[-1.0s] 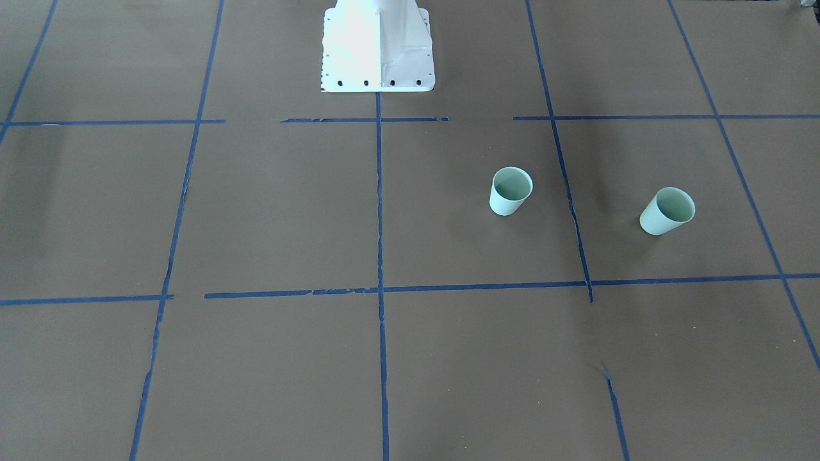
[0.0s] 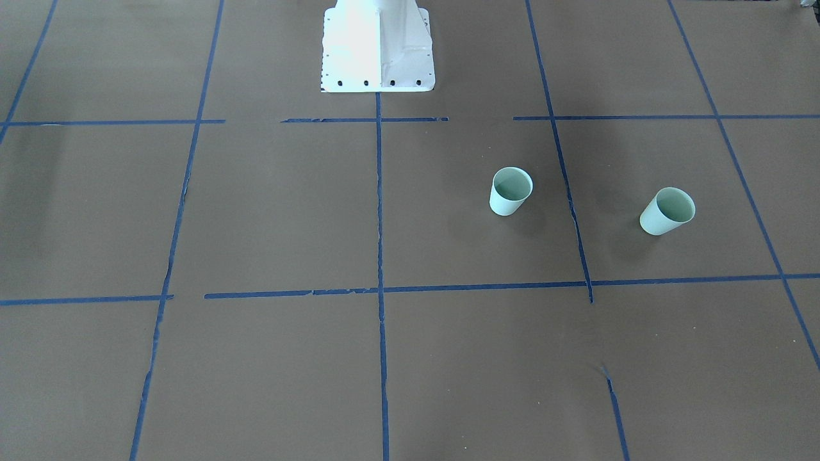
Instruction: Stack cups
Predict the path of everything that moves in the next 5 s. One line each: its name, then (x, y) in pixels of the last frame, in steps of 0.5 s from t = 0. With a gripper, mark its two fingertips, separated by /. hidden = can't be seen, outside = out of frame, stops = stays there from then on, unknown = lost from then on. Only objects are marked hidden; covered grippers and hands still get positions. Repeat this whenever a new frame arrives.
mint green cup: (666, 211) (666, 211) (666, 211) (666, 211) (665, 208) (661, 201) (657, 193) (620, 180) (582, 166) (549, 160) (531, 173)
robot's left gripper: outside (803, 182)/(758, 183) (754, 201)/(712, 202) (732, 214)/(690, 213) (714, 213)/(673, 210) (692, 211)/(671, 211) (677, 193)/(676, 193) (693, 161)/(692, 161) (605, 150)/(604, 150) (554, 162)/(553, 163) (548, 168)/(547, 168)

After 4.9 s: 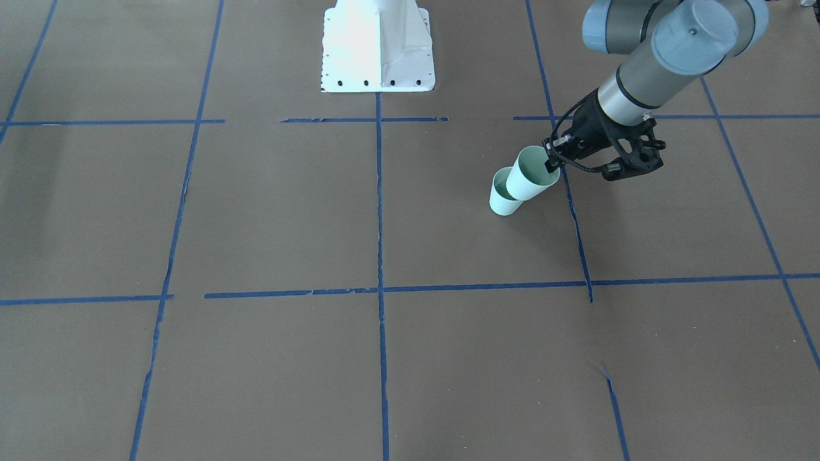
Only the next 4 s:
mint green cup: (532, 173) (527, 173) (521, 176) (514, 185) stops
robot's left gripper: (549, 168)/(548, 169) (543, 166)/(542, 166) (548, 165)/(533, 167) (566, 158)/(526, 163) (635, 176)/(590, 172) (797, 186)/(746, 178) outside outside outside

